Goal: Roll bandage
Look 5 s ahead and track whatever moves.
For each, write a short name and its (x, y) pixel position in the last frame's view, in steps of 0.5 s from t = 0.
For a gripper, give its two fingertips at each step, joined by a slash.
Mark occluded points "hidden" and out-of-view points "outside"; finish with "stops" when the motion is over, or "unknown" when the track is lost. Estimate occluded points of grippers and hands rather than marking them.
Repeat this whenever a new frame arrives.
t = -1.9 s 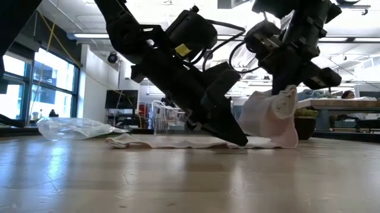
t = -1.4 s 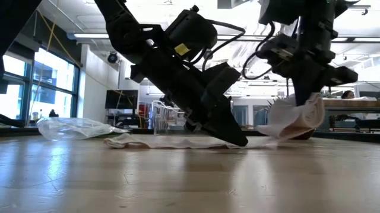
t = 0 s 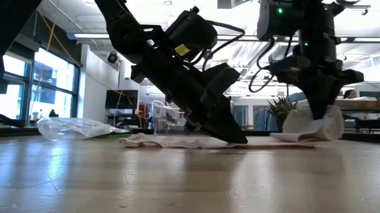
beige elastic bandage: (274, 131) (268, 132) (262, 134) (256, 135) (261, 137) (261, 137) (260, 136) (259, 135) (264, 133) (275, 130) (293, 129)
robot's left gripper: (245, 143)/(245, 143) (245, 143)/(245, 143) (245, 143)/(245, 143) (245, 143)/(245, 143) (244, 143)/(244, 143) (244, 143)/(244, 143) (244, 143)/(244, 143) (243, 144)/(243, 144) (242, 144)/(242, 144) (247, 139)/(247, 139) (255, 131)/(255, 131)
robot's right gripper: (321, 121)/(321, 121) (312, 122)/(312, 122) (296, 117)/(304, 118) (263, 112)/(273, 116) (279, 99)/(288, 102) (293, 112)/(302, 116) (295, 114)/(304, 121) (296, 123)/(305, 129) (295, 126)/(296, 127) (320, 108)/(320, 108) (332, 107)/(332, 107)

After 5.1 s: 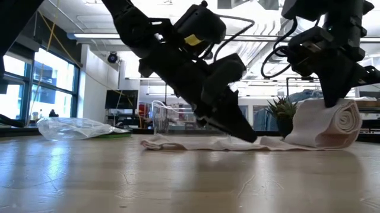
beige elastic bandage: (297, 129) (294, 128) (291, 127) (267, 129) (256, 135) (255, 137) (252, 137) (249, 136) (246, 135) (243, 134) (240, 135)
robot's left gripper: (254, 136)/(254, 136) (251, 150)/(251, 150) (250, 152)/(250, 152) (250, 152)/(250, 152) (250, 152)/(250, 152) (239, 148)/(239, 148) (233, 148)/(233, 148) (234, 146)/(234, 146) (231, 148)/(231, 148) (233, 147)/(233, 147) (225, 145)/(225, 145)
robot's right gripper: (331, 107)/(331, 107) (342, 108)/(342, 108) (320, 104)/(320, 104) (288, 117)/(288, 117) (267, 107)/(278, 113) (289, 96)/(302, 101) (295, 130)/(310, 137) (295, 138)/(309, 144) (307, 135)/(307, 135) (278, 110)/(278, 111) (256, 96)/(261, 102)

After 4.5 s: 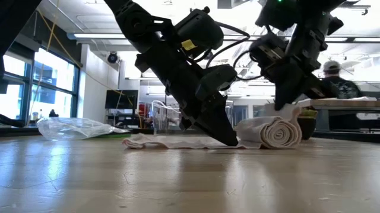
beige elastic bandage: (243, 134) (240, 135) (238, 136) (236, 137) (238, 137) (240, 137) (239, 137) (240, 137) (239, 135) (236, 131) (237, 131)
robot's left gripper: (233, 147)/(233, 147) (225, 145)/(225, 145) (204, 130)/(204, 130) (173, 130)/(173, 130) (161, 138)/(161, 138) (165, 138)/(165, 138) (166, 138)/(166, 138) (166, 140)/(166, 140) (179, 132)/(179, 132) (184, 127)/(184, 127) (192, 142)/(192, 142)
robot's right gripper: (278, 110)/(278, 111) (256, 96)/(261, 102) (247, 89)/(257, 101) (290, 105)/(300, 112) (267, 121)/(276, 126) (285, 124)/(294, 128) (277, 130)/(286, 135) (284, 147)/(287, 149) (283, 126)/(283, 126) (263, 105)/(263, 105) (266, 106)/(266, 106)

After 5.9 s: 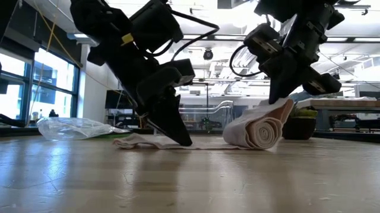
beige elastic bandage: (239, 131) (228, 128) (214, 125) (200, 129) (187, 132) (165, 131) (160, 134) stops
robot's left gripper: (178, 161)/(178, 161) (177, 161)/(177, 161) (178, 161)/(178, 161) (178, 161)/(178, 161) (163, 148)/(163, 148) (151, 134)/(151, 134) (106, 121)/(106, 121) (62, 144)/(62, 144) (76, 135)/(83, 131) (75, 143)/(92, 134) (79, 151)/(92, 144)
robot's right gripper: (272, 105)/(272, 105) (250, 97)/(250, 97) (207, 92)/(207, 92) (203, 92)/(214, 102) (207, 88)/(222, 103) (214, 86)/(228, 99) (221, 89)/(234, 102) (225, 88)/(237, 101) (230, 88)/(240, 101) stops

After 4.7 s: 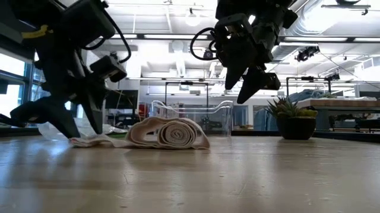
beige elastic bandage: (157, 135) (158, 135) (174, 129) (184, 129) (193, 130) (202, 131) (207, 131) stops
robot's left gripper: (80, 146)/(99, 135) (89, 140)/(90, 139) (143, 91)/(143, 91) (171, 102)/(171, 102) (179, 112)/(179, 112) (193, 97)/(196, 94) (207, 77)/(213, 61) (152, 96)/(152, 95) (169, 122)/(169, 122) (203, 127)/(203, 127) (204, 127)/(204, 127)
robot's right gripper: (228, 90)/(239, 103) (229, 78)/(239, 91) (234, 72)/(243, 85) (275, 119)/(278, 122) (258, 137)/(258, 137) (243, 129)/(243, 129) (242, 128)/(242, 128) (258, 118)/(258, 118) (260, 117)/(260, 117) (246, 120)/(246, 120) (242, 109)/(242, 109)

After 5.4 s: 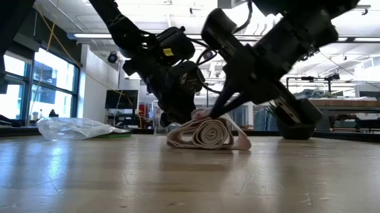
beige elastic bandage: (208, 132) (207, 130) (205, 131) (202, 133) (201, 134) (201, 134) (201, 134) (201, 134) (201, 134) (200, 134) (196, 136)
robot's left gripper: (203, 129)/(203, 129) (200, 132)/(200, 132) (198, 130)/(198, 130) (193, 108)/(193, 108) (195, 107)/(195, 107) (162, 114)/(162, 114) (153, 104)/(153, 104) (148, 125)/(148, 125) (133, 132)/(133, 132) (154, 120)/(154, 120) (160, 142)/(160, 142)
robot's right gripper: (212, 118)/(212, 118) (217, 130)/(217, 130) (230, 114)/(230, 114) (256, 99)/(256, 99) (257, 97)/(257, 97) (275, 87)/(275, 87) (215, 88)/(215, 88) (181, 99)/(181, 99) (192, 119)/(192, 119) (187, 115)/(187, 115) (193, 134)/(193, 134)

